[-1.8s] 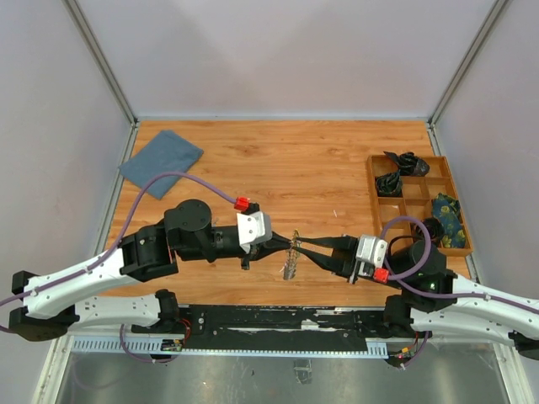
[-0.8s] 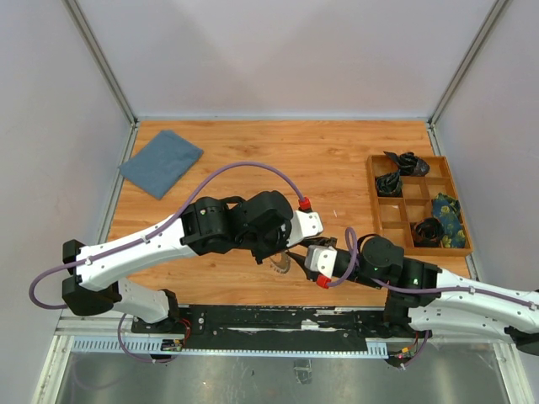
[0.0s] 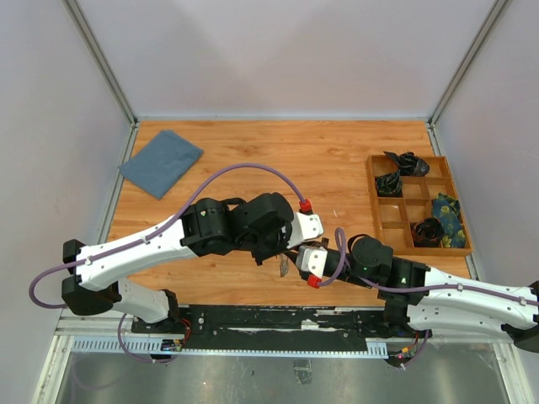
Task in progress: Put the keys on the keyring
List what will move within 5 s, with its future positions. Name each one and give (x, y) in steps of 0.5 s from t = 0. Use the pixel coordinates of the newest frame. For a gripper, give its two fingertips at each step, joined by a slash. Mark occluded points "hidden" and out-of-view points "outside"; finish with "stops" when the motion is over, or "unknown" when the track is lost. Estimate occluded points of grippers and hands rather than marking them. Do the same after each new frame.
large metal keyring with coloured tags: (284, 260) (281, 259) (285, 256) (289, 253) (292, 249) (296, 246) (297, 246) (297, 248) (296, 258) (297, 262) (300, 258)
robot's left gripper: (279, 249)/(279, 249) (279, 250)/(279, 250) (277, 242)/(280, 254) (282, 235)/(285, 244) (276, 222)/(279, 230) (288, 228)/(289, 232) (296, 234)/(297, 238) (294, 232)/(295, 237) (296, 234)/(297, 239) stops
robot's right gripper: (281, 247)/(281, 244) (282, 245)/(282, 245) (288, 244)/(288, 244) (293, 241)/(293, 240) (296, 235)/(296, 234) (302, 230)/(302, 230) (301, 231)/(301, 230) (301, 233)/(302, 233) (298, 241)/(298, 241) (300, 242)/(300, 241) (304, 239)/(304, 239)

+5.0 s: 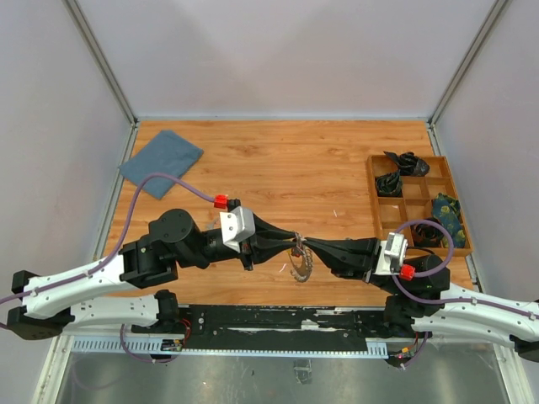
large metal keyring with coloured tags: (301, 258) (300, 256) (299, 253) (292, 248) (286, 243) (264, 234) (258, 226) (260, 219) (275, 214) stops
robot's left gripper: (296, 236)/(297, 243) (298, 239)/(299, 245) (300, 241)/(300, 243) (298, 232)/(298, 232) (283, 224)/(283, 224) (267, 234)/(267, 234) (259, 230)/(259, 230) (278, 210)/(278, 210) (286, 196)/(291, 201) (245, 177)/(267, 188) (202, 187)/(232, 192)
robot's right gripper: (304, 239)/(304, 239) (304, 239)/(304, 239) (303, 240)/(303, 239) (304, 239)/(308, 228) (315, 224)/(324, 213) (318, 223)/(327, 212) (323, 224)/(333, 213) (318, 231)/(331, 216) (310, 251)/(334, 225) (302, 276)/(320, 249) (323, 229)/(350, 223)

